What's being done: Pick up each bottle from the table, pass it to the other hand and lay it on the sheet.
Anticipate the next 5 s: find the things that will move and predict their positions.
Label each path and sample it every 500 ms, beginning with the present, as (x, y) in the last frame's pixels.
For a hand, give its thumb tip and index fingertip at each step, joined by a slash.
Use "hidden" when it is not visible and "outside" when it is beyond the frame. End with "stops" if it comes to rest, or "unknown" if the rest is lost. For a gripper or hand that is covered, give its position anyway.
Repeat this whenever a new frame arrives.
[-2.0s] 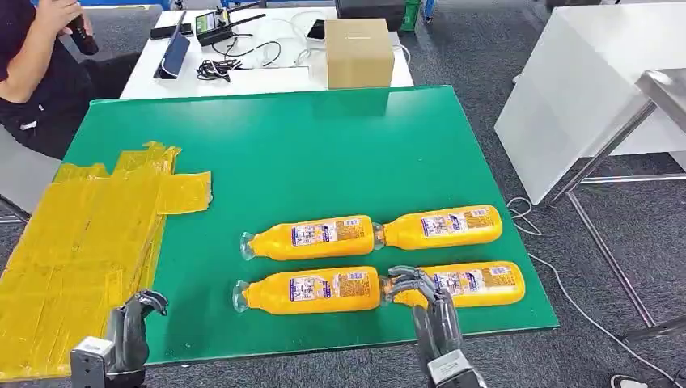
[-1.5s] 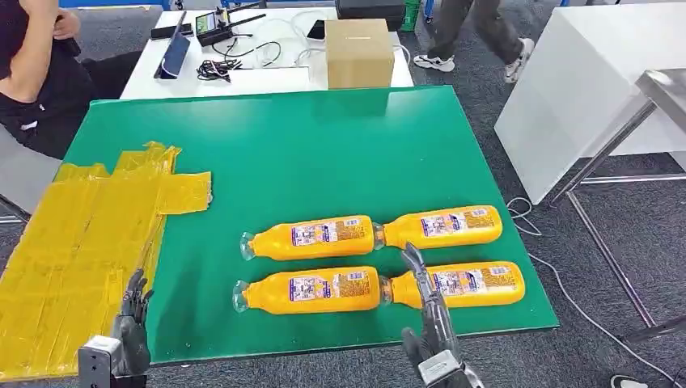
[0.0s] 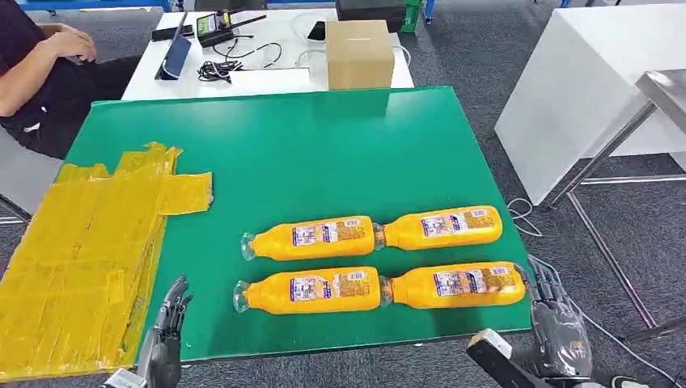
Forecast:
orange bottle with clear cap: (454, 285) (454, 285) (454, 285) (454, 285) (454, 285) (454, 287) (453, 293) (452, 299) (452, 302) (452, 276) (412, 252)
left robot hand: (164, 327)/(183, 275) (172, 323)/(191, 271) (173, 322)/(193, 267) (173, 321)/(194, 265) (172, 320)/(194, 263) (169, 321)/(193, 261) (167, 321)/(191, 260) (164, 321)/(189, 260) (155, 327)/(181, 265) (144, 333)/(149, 271) (144, 322)/(117, 263)
right robot hand: (512, 327)/(517, 265) (497, 319)/(503, 257) (492, 316)/(498, 256) (488, 312)/(494, 251) (483, 309)/(489, 251) (480, 309)/(484, 255) (483, 317)/(483, 266) (486, 325)/(483, 277) (489, 334)/(487, 284) (482, 323)/(486, 263) (438, 299)/(448, 236)
human hand on the left: (81, 39)/(94, 49) (77, 30)/(89, 40) (79, 37)/(95, 48) (83, 94)/(99, 105) (77, 119)/(83, 126) (78, 117)/(83, 124) (79, 117)/(83, 125) (79, 118)/(83, 125) (81, 116)/(85, 123) (74, 99)/(83, 108) (59, 36)/(82, 46)
human hand on the right: (79, 32)/(93, 43) (82, 35)/(95, 48) (75, 20)/(86, 27) (66, 2)/(77, 2) (68, 2)/(79, 4) outside outside outside outside outside (76, 11)/(93, 23)

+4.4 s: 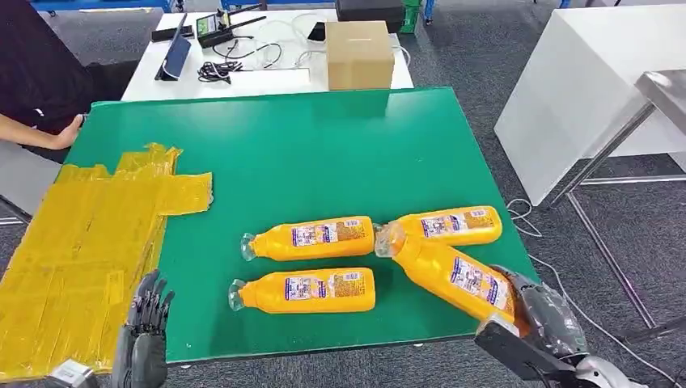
orange bottle with clear cap: (456, 278) (437, 269) (321, 200) (253, 207) (201, 238) (149, 269) (115, 293) (111, 299) (111, 299) (103, 291) (79, 273)
left robot hand: (144, 334)/(156, 271) (145, 329)/(117, 271) (139, 299)/(119, 237) (134, 300)/(118, 234) (127, 297)/(110, 234) (121, 294)/(102, 235) (109, 297)/(89, 238) (98, 304)/(79, 253) (98, 302)/(83, 266) (100, 289)/(65, 262) (103, 262)/(37, 246)
right robot hand: (488, 324)/(490, 266) (461, 318)/(472, 252) (358, 242)/(364, 187) (303, 245)/(306, 188) (261, 270)/(261, 212) (220, 295)/(216, 236) (192, 314)/(184, 254) (189, 321)/(179, 260) (192, 320)/(181, 262) (209, 307)/(198, 255) (235, 292)/(233, 241)
human hand on the left: (79, 115)/(84, 122) (54, 39)/(80, 49) (76, 26)/(87, 36) (70, 21)/(81, 33) (67, 25)/(78, 36) (64, 29)/(76, 39) (69, 32)/(81, 42) (99, 33)/(110, 41) (135, 34)/(144, 42) (147, 41)/(155, 47) (147, 41)/(156, 47)
human hand on the right: outside (73, 5)/(91, 16) (85, 28)/(98, 45) (79, 29)/(91, 44) (78, 32)/(90, 47) (78, 34)/(89, 50) (82, 36)/(94, 52) (94, 23)/(106, 32) (117, 14)/(128, 16) (143, 32)/(152, 38) outside

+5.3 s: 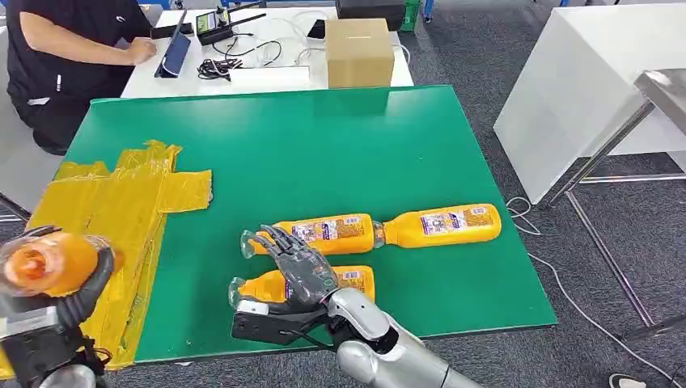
orange bottle with clear cap: (61, 263) (124, 269) (139, 294) (141, 278) (145, 241) (78, 222) (9, 220) hidden (89, 88) (140, 78) (140, 78)
left robot hand: (107, 249)/(38, 229) (145, 292)/(145, 234) (177, 304)/(174, 257) (182, 299)/(168, 250) (194, 299)/(168, 248) (176, 293)/(151, 240) (146, 285)/(125, 232) (136, 290)/(114, 241) (133, 294)/(111, 245) (131, 294)/(110, 247) (126, 290)/(107, 243)
right robot hand: (238, 298)/(249, 237) (247, 305)/(262, 240) (241, 305)/(258, 243) (238, 309)/(251, 245) (241, 318)/(259, 255) (259, 330)/(278, 267) (279, 338)/(297, 274) (290, 341)/(309, 277) (298, 340)/(317, 275) (303, 340)/(321, 274) (317, 329)/(323, 272)
human hand on the left: (148, 41)/(156, 47) (146, 40)/(154, 46) (66, 71)/(70, 86) (43, 122)/(33, 140) (66, 213)/(84, 199) outside outside outside (139, 111)/(140, 90) (96, 114)/(93, 117) (53, 78)/(49, 96)

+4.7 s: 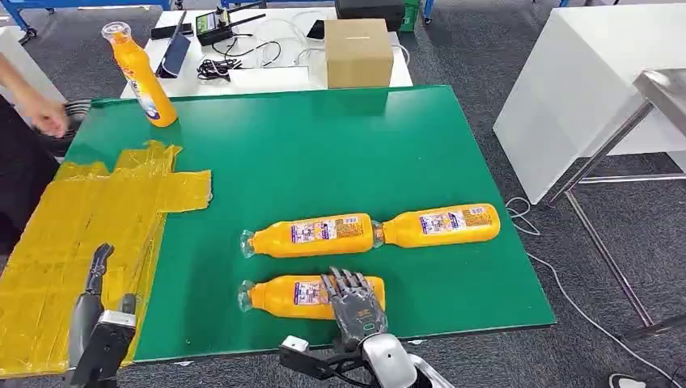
orange bottle with clear cap: (313, 297) (314, 293) (314, 290) (284, 277) (275, 235) (244, 233) (189, 262) (150, 283) (134, 289) (193, 250) (222, 228)
left robot hand: (130, 294)/(109, 247) (124, 287)/(106, 241) (119, 287)/(114, 240) (146, 333)/(166, 267) (198, 332)/(188, 253) (208, 325)/(191, 242) (180, 313)/(161, 242) (159, 308)/(139, 243) (149, 313)/(126, 245) (151, 305)/(126, 248) (161, 297)/(135, 244)
right robot hand: (304, 341)/(323, 274) (325, 320)/(323, 270) (325, 316)/(324, 268) (301, 318)/(307, 255) (293, 279)/(302, 220) (272, 272)/(273, 217) (236, 295)/(225, 233) (208, 312)/(190, 247) (193, 317)/(177, 254) (231, 289)/(230, 227) (251, 271)/(256, 213)
human hand on the left: (66, 116)/(61, 135) (44, 54)/(41, 70) (28, 136)/(24, 149) (90, 109)/(91, 120) outside outside outside outside outside outside outside

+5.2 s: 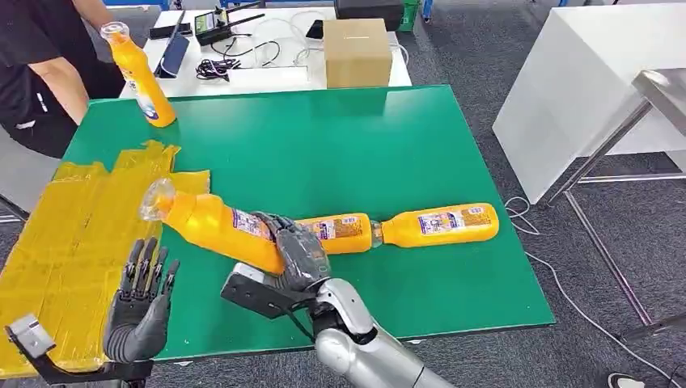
orange bottle with clear cap: (219, 228) (191, 234) (169, 259) (158, 279) (158, 279) (162, 279) (155, 274) (102, 247) (101, 252) (148, 281) (150, 285)
left robot hand: (165, 295)/(139, 240) (167, 275)/(137, 229) (162, 273)/(130, 229) (156, 272)/(130, 228) (152, 271)/(131, 235) (152, 272)/(125, 245) (151, 266)/(120, 246) (146, 237)/(113, 213) (156, 279)/(141, 224) (197, 302)/(193, 259) (218, 282)/(199, 242)
right robot hand: (249, 270)/(253, 213) (230, 275)/(230, 219) (219, 292)/(210, 236) (213, 304)/(197, 250) (214, 305)/(202, 247) (217, 306)/(217, 240) (223, 304)/(235, 233) (240, 286)/(262, 222) (263, 278)/(286, 215) (279, 275)/(304, 213) (299, 278)/(322, 214)

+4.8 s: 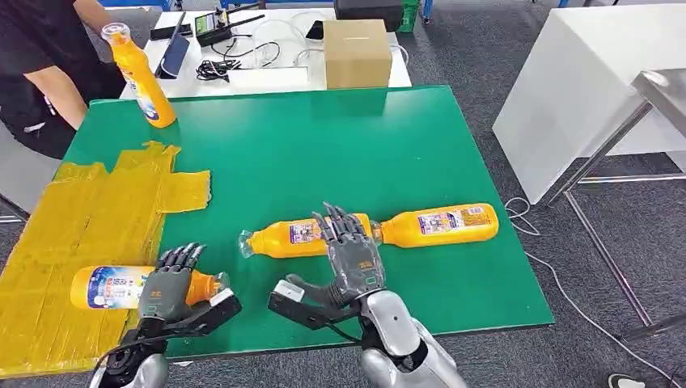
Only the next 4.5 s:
orange bottle with clear cap: (148, 288) (152, 280) (158, 279) (118, 225) (78, 171) (60, 111) (95, 83) stops
orange bottle with clear cap: (309, 238) (309, 238) (309, 238) (309, 238) (309, 238) (309, 238) (305, 241) (305, 241) (270, 214) (231, 213)
left robot hand: (223, 277)/(204, 245) (210, 289)/(192, 237) (183, 262)/(177, 217) (177, 264)/(178, 215) (170, 267)/(180, 214) (165, 268)/(182, 212) (160, 268)/(180, 212) (162, 267)/(180, 217) (179, 293)/(182, 231) (185, 304)/(177, 239)
right robot hand: (287, 278)/(313, 213) (316, 280)/(334, 214) (338, 272)/(345, 211) (334, 269)/(340, 211) (330, 266)/(334, 210) (325, 265)/(327, 213) (325, 265)/(320, 220) (325, 264)/(322, 223) (297, 249)/(304, 195) (271, 252)/(276, 189)
human hand on the left: outside outside (81, 88)/(90, 103) (74, 110)/(82, 130) (66, 133)/(75, 157) (75, 137)/(87, 159) (101, 107)/(111, 129) (62, 164)/(54, 190) (35, 194)/(35, 210) outside

